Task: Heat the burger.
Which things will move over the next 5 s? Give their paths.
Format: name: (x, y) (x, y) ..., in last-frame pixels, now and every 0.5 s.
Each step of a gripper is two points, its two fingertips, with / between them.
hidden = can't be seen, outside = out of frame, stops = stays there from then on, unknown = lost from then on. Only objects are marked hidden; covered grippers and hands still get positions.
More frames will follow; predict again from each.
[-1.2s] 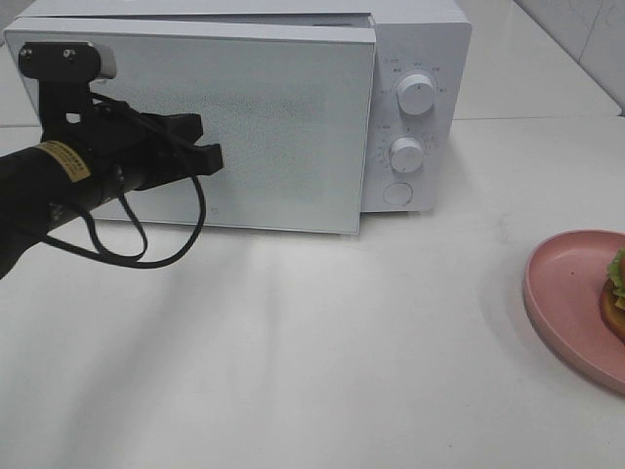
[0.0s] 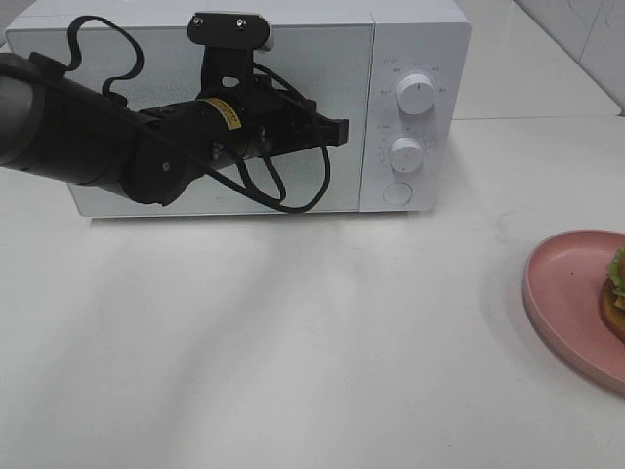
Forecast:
black robot gripper: (346, 132)/(314, 113) (345, 137)/(301, 125) (291, 246)/(193, 217) (163, 235)/(53, 214) outside outside outside outside outside outside outside

